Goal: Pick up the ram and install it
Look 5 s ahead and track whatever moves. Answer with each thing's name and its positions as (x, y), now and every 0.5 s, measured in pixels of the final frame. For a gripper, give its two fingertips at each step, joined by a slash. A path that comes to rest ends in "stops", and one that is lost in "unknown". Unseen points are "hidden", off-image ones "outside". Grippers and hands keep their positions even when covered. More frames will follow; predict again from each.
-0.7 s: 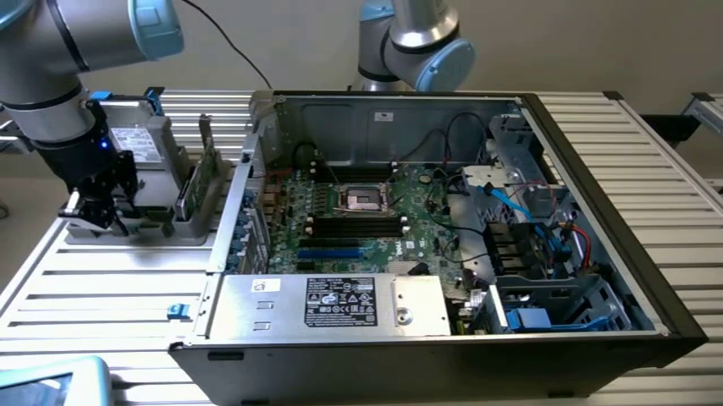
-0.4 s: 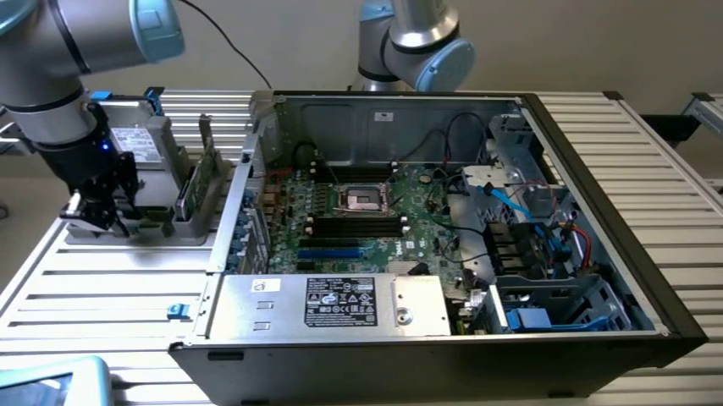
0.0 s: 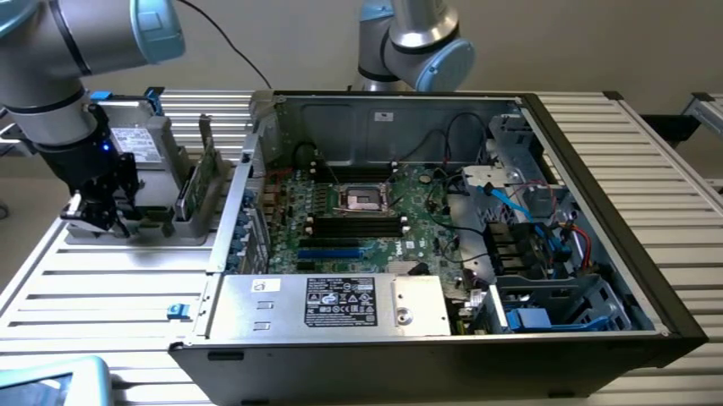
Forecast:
green RAM stick: (114, 227) (114, 227) (113, 225) (110, 219) (107, 214) (104, 209) (99, 200) (93, 191) (85, 179) (79, 167) (77, 156)
gripper: (133, 220)/(122, 236) (131, 224)/(125, 233) (128, 226)/(127, 228) (126, 221)/(125, 223) (121, 213)/(120, 215) (116, 206)/(115, 208) (112, 199)/(111, 201) (106, 189)/(104, 190) (98, 177)/(97, 179) (94, 164)/(92, 166) (94, 150)/(92, 152)

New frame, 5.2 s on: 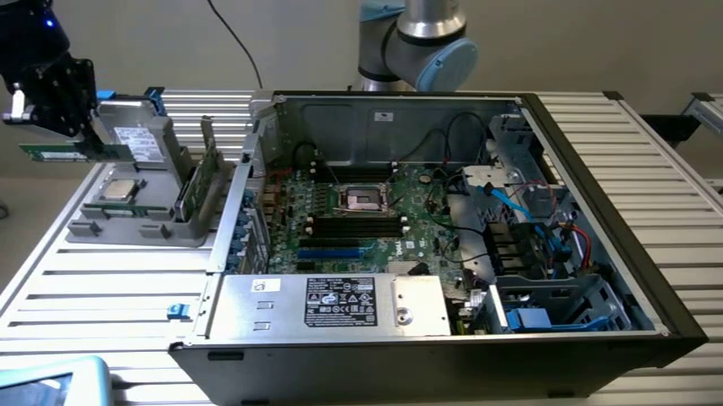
green RAM stick: (76, 152) (81, 151) (87, 146) (95, 135) (103, 124) (121, 121) (139, 119) (158, 116) (176, 113) (195, 113) (214, 113)
gripper: (94, 150)/(93, 151) (95, 150)/(94, 151) (103, 142)/(102, 144) (108, 128)/(107, 130) (122, 120)/(121, 122) (140, 116)/(139, 118) (158, 113)/(157, 115) (176, 111)/(176, 113) (195, 110)/(195, 112) (215, 110)/(214, 112) (233, 110)/(233, 112)

